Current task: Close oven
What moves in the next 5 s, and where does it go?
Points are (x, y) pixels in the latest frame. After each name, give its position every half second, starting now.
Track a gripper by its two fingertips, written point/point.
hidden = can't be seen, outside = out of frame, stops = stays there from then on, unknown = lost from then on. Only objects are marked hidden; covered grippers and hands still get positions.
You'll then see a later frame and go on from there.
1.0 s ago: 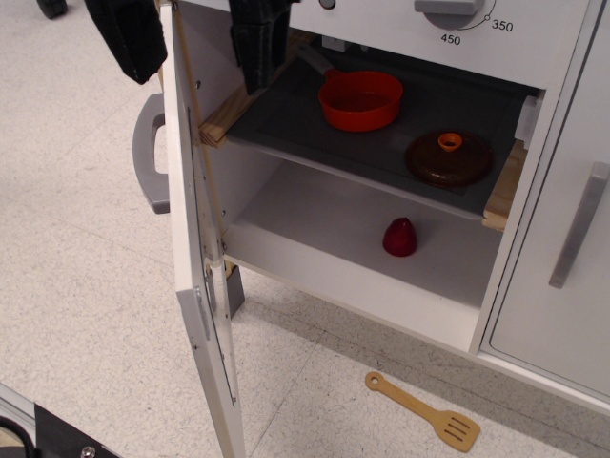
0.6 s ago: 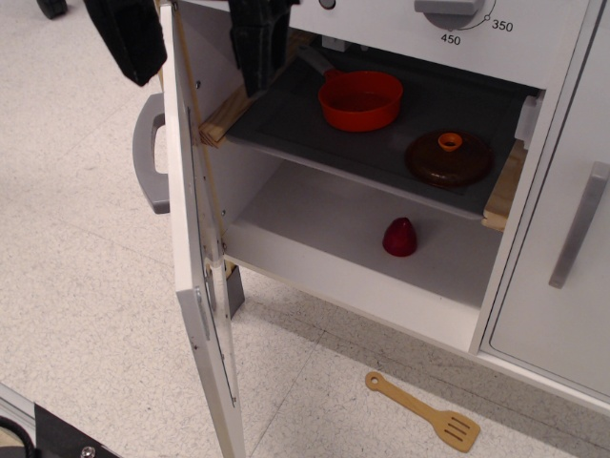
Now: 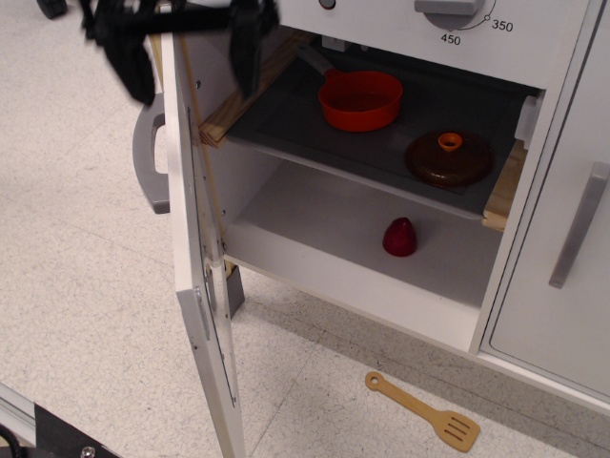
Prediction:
white oven door with window and gray handle: (199, 248) (200, 248) (205, 248) (249, 243) (278, 233) (274, 235) (273, 236) (282, 231) (297, 224) (326, 200) (342, 184)
black robot gripper: (148, 104)/(248, 97) (145, 188)/(242, 173) (170, 220)/(264, 196) (241, 212)/(330, 185) (299, 195)/(387, 167) (206, 136)/(309, 117) (161, 201)/(253, 214) (194, 253)/(277, 278) (272, 276)/(352, 295) (349, 229)/(428, 243) (391, 199)/(468, 210)

